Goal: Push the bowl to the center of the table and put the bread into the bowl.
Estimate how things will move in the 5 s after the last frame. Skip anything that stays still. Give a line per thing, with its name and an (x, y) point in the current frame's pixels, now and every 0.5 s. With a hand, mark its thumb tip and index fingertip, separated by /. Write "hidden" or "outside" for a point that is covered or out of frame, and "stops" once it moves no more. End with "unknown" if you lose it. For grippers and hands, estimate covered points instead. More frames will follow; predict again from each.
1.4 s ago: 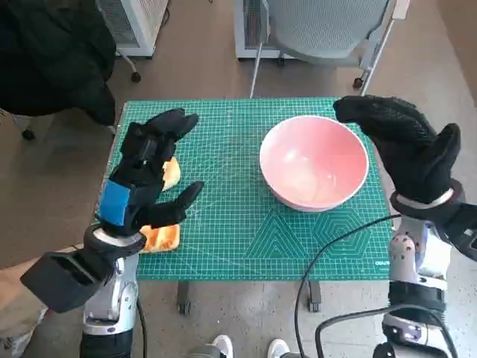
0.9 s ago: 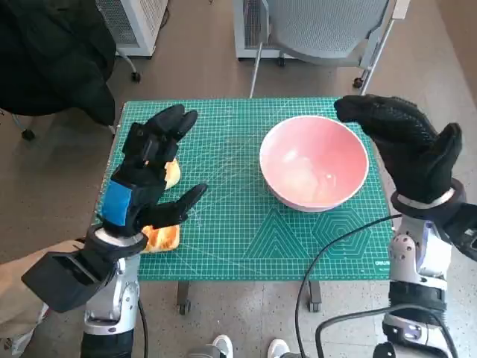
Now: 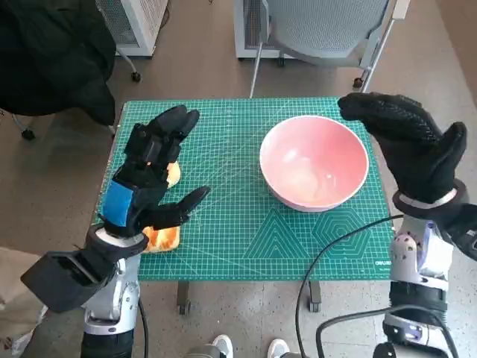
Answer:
left robot hand: (209, 189)/(198, 113) (208, 189)/(196, 112) (207, 189)/(195, 112) (205, 189)/(194, 112) (203, 189)/(192, 113) (198, 189)/(187, 114) (192, 191)/(181, 116) (187, 194)/(176, 118) (185, 195)/(173, 120) (182, 197)/(170, 123) (180, 197)/(168, 123)
right robot hand: (461, 125)/(341, 102) (463, 103)/(364, 84) (466, 81)/(387, 66) (464, 64)/(403, 54) (446, 69)/(392, 67) (432, 77)/(384, 79) (424, 86)/(380, 91) (419, 95)/(378, 101) (418, 103)/(378, 109) (418, 110)/(379, 116) (411, 112)/(373, 118)

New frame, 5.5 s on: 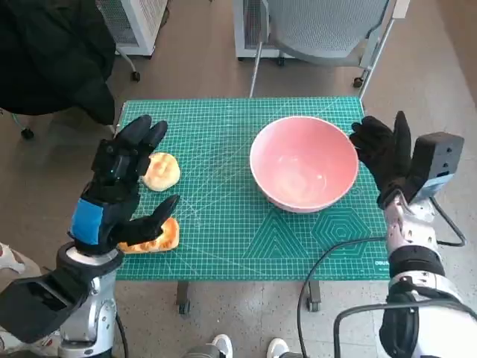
pink bowl: (304, 164) (294, 166) (281, 168) (268, 172) (254, 176) (246, 178) stops
left robot hand: (177, 197)/(165, 123) (177, 197)/(164, 123) (177, 197)/(165, 124) (177, 198)/(165, 125) (176, 199)/(164, 125) (176, 200)/(164, 127) (176, 202)/(163, 130) (177, 202)/(161, 129) (177, 201)/(160, 127) (177, 199)/(160, 122) (148, 234)/(132, 143)
right robot hand: (401, 113)/(364, 119) (389, 115)/(353, 122) (372, 116)/(338, 124) (356, 117)/(323, 125) (339, 118)/(307, 126) (328, 116)/(296, 125) (336, 108)/(303, 116) (367, 88)/(322, 89) (403, 83)/(331, 71) (423, 128)/(313, 106) (425, 131)/(316, 109)

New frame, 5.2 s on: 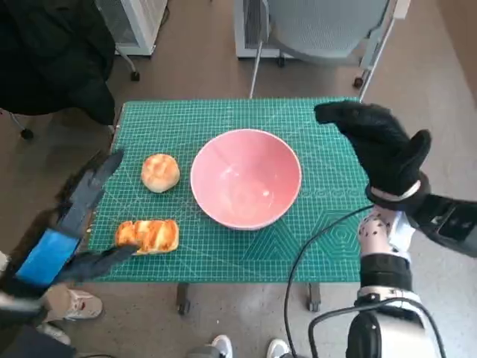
left robot hand: (136, 248)/(121, 152) (120, 289)/(122, 189) (130, 277)/(138, 189) (139, 266)/(154, 189) (146, 259)/(164, 190) (149, 259)/(165, 192) (154, 256)/(166, 195) (157, 254)/(168, 201) (158, 252)/(171, 210) (158, 252)/(171, 216) (157, 249)/(172, 211)
right robot hand: (426, 133)/(317, 110) (417, 142)/(311, 121) (417, 140)/(311, 121) (418, 137)/(311, 120) (419, 135)/(311, 121) (419, 136)/(311, 122) (420, 135)/(312, 120) (420, 136)/(312, 121) (423, 135)/(312, 120) stops

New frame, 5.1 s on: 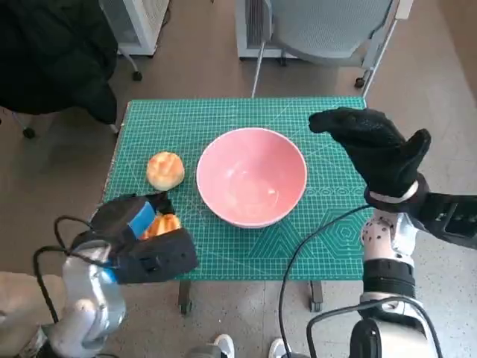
oblong bread loaf: (151, 230) (149, 194) (191, 170) (236, 147) (266, 133) (261, 150) (243, 193) (247, 184) (250, 178) (255, 180) (254, 181)
left robot hand: (157, 249)/(172, 210) (153, 218)/(175, 167) (194, 194)/(218, 147) (238, 169)/(263, 128) (267, 154)/(294, 116) (266, 155)/(295, 109) (258, 157)/(291, 89) (243, 145)/(273, 78) (195, 138)/(226, 59) (127, 141)/(148, 70) (133, 156)/(150, 88)
right robot hand: (425, 132)/(312, 119) (423, 133)/(312, 119) (425, 136)/(313, 120) (427, 140)/(314, 122) (430, 144)/(317, 122) (433, 146)/(319, 123) (429, 145)/(316, 123) (422, 144)/(313, 125) (416, 143)/(307, 127) (419, 142)/(308, 128) (419, 139)/(309, 126)

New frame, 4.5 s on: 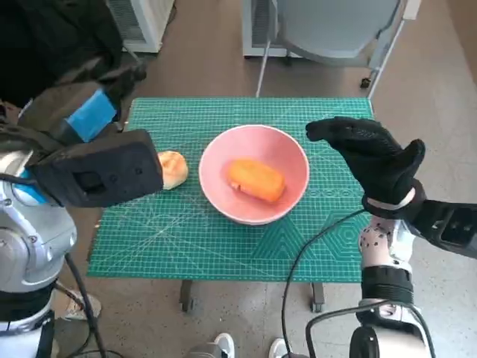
left robot hand: (123, 142)/(143, 71) (134, 157)/(151, 89) (145, 172)/(159, 108) (155, 179)/(167, 119) (164, 173)/(177, 117) (166, 179)/(180, 125) (165, 185)/(177, 132) (167, 189)/(175, 138) (168, 191)/(174, 142) (168, 192)/(176, 148) (168, 186)/(177, 153)
right robot hand: (419, 142)/(309, 128) (419, 139)/(309, 126) (419, 137)/(309, 123) (421, 134)/(309, 120) (426, 132)/(312, 117) (431, 135)/(315, 118) stops

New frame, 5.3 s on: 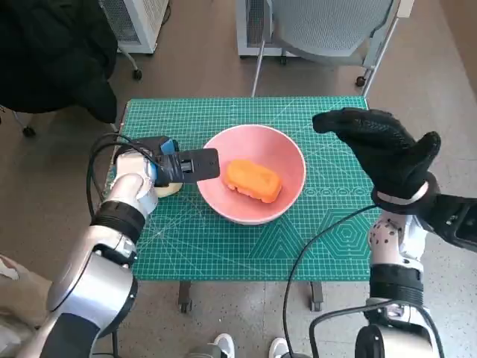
round bread bun: (164, 178) (164, 178) (161, 164) (157, 161) (136, 177) (106, 201) (96, 211) stops
left robot hand: (167, 184)/(177, 154) (165, 184)/(175, 152) (160, 169)/(173, 137) (154, 166)/(168, 132) (140, 167)/(153, 133) (202, 149)/(219, 116) (246, 146)/(266, 113) (258, 150)/(280, 110) (256, 152)/(281, 104) (248, 152)/(278, 104) (227, 142)/(265, 110)
right robot hand: (434, 135)/(315, 119) (434, 134)/(315, 119) (432, 136)/(315, 120) (431, 136)/(313, 121) (429, 137)/(313, 122) (428, 136)/(310, 120) (429, 141)/(312, 124) (432, 145)/(315, 126) (432, 144)/(315, 125) (429, 145)/(314, 126) (424, 145)/(312, 127)

